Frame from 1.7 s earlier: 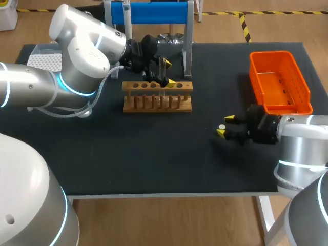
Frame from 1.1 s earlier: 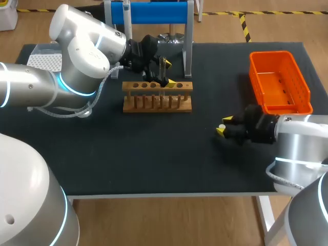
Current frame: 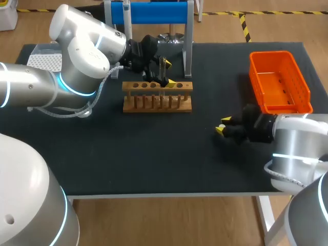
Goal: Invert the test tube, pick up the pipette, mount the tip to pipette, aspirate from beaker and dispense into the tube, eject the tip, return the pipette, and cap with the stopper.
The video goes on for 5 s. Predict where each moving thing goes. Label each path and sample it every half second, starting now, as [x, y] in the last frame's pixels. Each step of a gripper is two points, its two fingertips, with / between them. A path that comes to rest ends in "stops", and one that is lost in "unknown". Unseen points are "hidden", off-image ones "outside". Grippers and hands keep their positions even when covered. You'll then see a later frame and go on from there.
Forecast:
small white stopper: [222, 127] [222, 127] [222, 126] [219, 120] [215, 100] [203, 77] [187, 60] [174, 52] [167, 50] [164, 51] [163, 53]
robot's right gripper: [215, 129]/[220, 122] [216, 128]/[220, 123] [217, 127]/[219, 124] [214, 123]/[216, 119] [210, 102]/[212, 98] [199, 79]/[201, 75] [180, 62]/[181, 58] [168, 55]/[168, 51] [161, 54]/[162, 49] [158, 54]/[159, 50] [157, 57]/[158, 53]

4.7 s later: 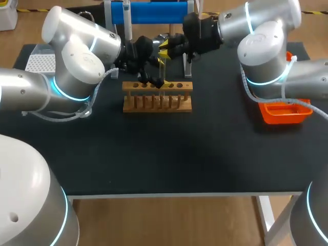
robot's right gripper: [158, 55]/[158, 51] [157, 58]/[158, 54] [157, 58]/[157, 54] [157, 57]/[157, 53] [157, 58]/[158, 54] [157, 57]/[157, 53] [156, 56]/[156, 52] [156, 57]/[156, 53] [156, 59]/[156, 55] [156, 64]/[157, 55] [162, 65]/[164, 48]

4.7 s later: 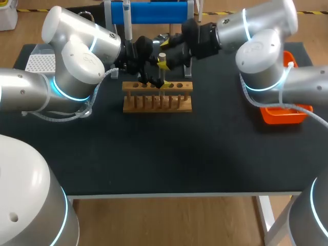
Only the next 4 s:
robot's right gripper: [157, 65]/[159, 50] [166, 61]/[167, 50] [167, 52]/[167, 52] [161, 51]/[161, 51] [157, 52]/[157, 52] [156, 54]/[156, 53] [156, 55]/[156, 55] [156, 53]/[156, 53] [169, 47]/[167, 41]

